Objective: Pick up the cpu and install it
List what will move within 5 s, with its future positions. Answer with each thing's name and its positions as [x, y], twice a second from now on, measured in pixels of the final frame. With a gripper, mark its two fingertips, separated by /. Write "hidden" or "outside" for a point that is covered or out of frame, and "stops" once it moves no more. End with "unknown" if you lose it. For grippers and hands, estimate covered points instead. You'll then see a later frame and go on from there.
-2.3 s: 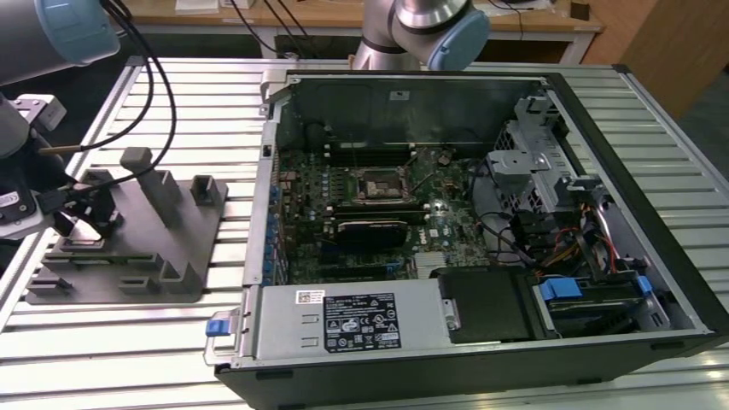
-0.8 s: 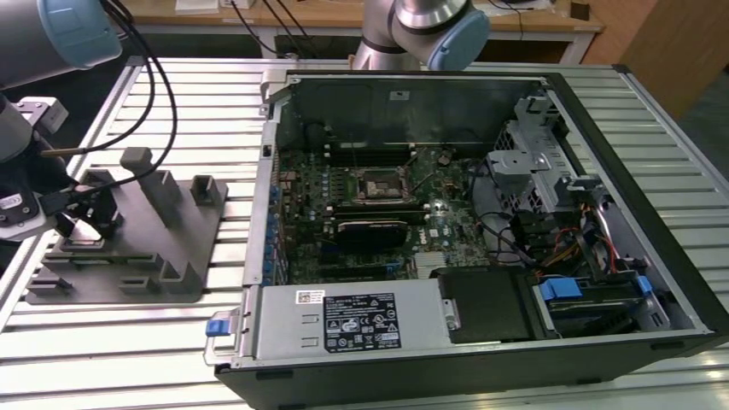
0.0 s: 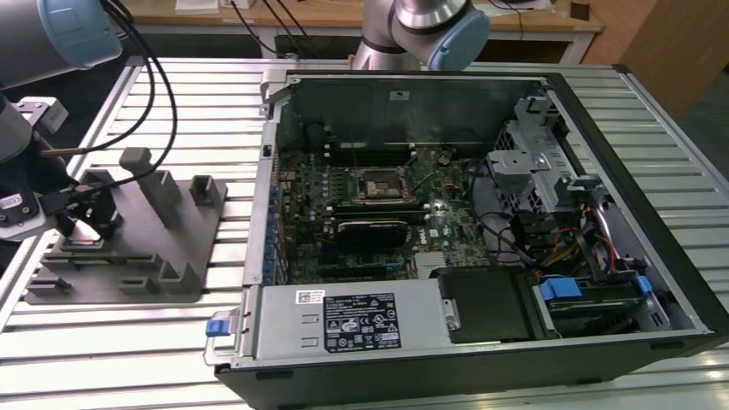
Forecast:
square silver CPU: [89, 230] [88, 229] [85, 227] [81, 222] [75, 216] [69, 211] [63, 206] [55, 198] [46, 187] [35, 177] [22, 165]
gripper: [108, 233]/[76, 232] [107, 232]/[76, 232] [105, 229]/[73, 228] [102, 225]/[70, 224] [98, 220]/[65, 219] [93, 214]/[60, 214] [88, 209]/[54, 208] [83, 202]/[48, 201] [75, 193]/[39, 192] [65, 181]/[28, 181] [54, 169]/[16, 169]

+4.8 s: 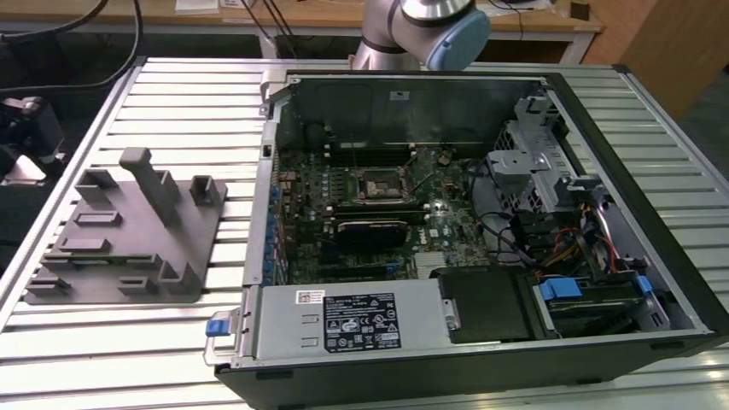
square silver CPU: [26, 170] [15, 159] [6, 148] [0, 136] hidden hidden hidden hidden hidden [3, 107] [11, 106]
gripper: [59, 174]/[21, 173] [48, 162]/[9, 161] [38, 150]/outside [28, 138]/outside [16, 124]/outside [4, 110]/outside [5, 110]/outside [13, 110]/outside [24, 110]/outside [34, 110]/outside [45, 110]/outside

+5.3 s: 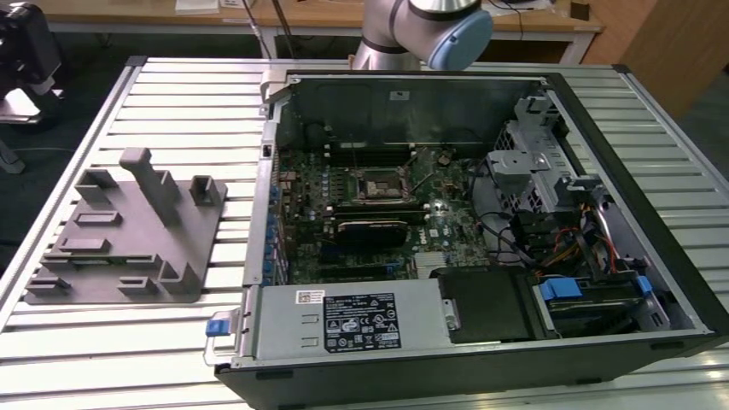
square silver CPU: [16, 106] [30, 106] [45, 106] [62, 105] [79, 105] [98, 104] [117, 104] [136, 103] [156, 103] [175, 102] [194, 102]
gripper: [51, 110]/[6, 109] [64, 110]/[19, 109] [78, 110]/[33, 109] [93, 110]/[49, 109] [110, 110]/[65, 109] [127, 110]/[83, 109] [144, 110]/[100, 109] [163, 110]/[119, 109] [181, 110]/[137, 109] [200, 110]/[157, 109] [218, 109]/[175, 108]

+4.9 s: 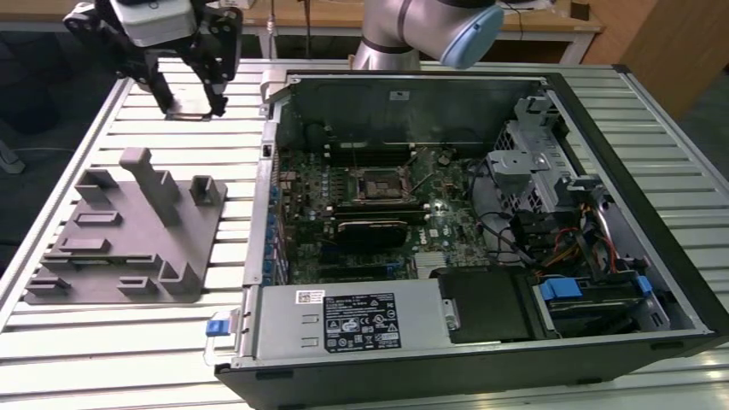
square silver CPU: [190, 102] [209, 102] [229, 102] [250, 102] [271, 101] [292, 101] [313, 101] [333, 101] [353, 101] [373, 100] [384, 100]
gripper: [215, 109]/[171, 108] [233, 109]/[190, 108] [252, 109]/[209, 108] [272, 109]/[229, 108] [291, 108]/[249, 107] [311, 108]/[269, 107] [333, 108]/[291, 106] [354, 107]/[313, 106] [375, 107]/[333, 106] [393, 107]/[352, 106] [406, 107]/[365, 106]

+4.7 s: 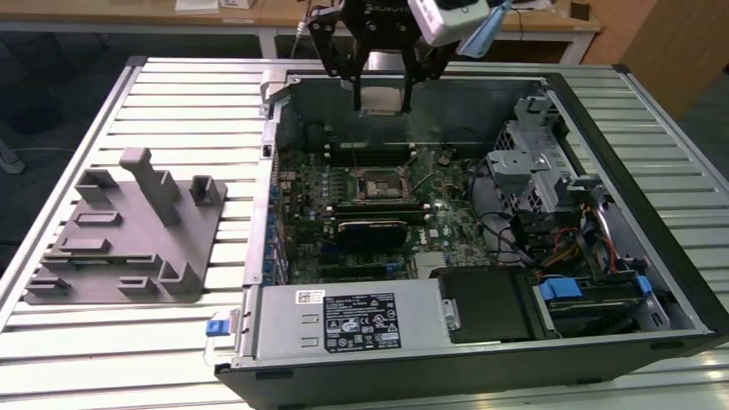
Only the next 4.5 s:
square silver CPU: [382, 100] [386, 100] [389, 102] [391, 105] [391, 111] [392, 117] [393, 123] [393, 129] [392, 134] [392, 140]
gripper: [399, 107]/[358, 106] [408, 107]/[367, 106] [408, 107]/[367, 106] [409, 110]/[368, 109] [410, 117]/[370, 116] [411, 123]/[372, 122] [412, 129]/[373, 128] [411, 134]/[373, 133] [410, 140]/[373, 139] [409, 146]/[373, 145]

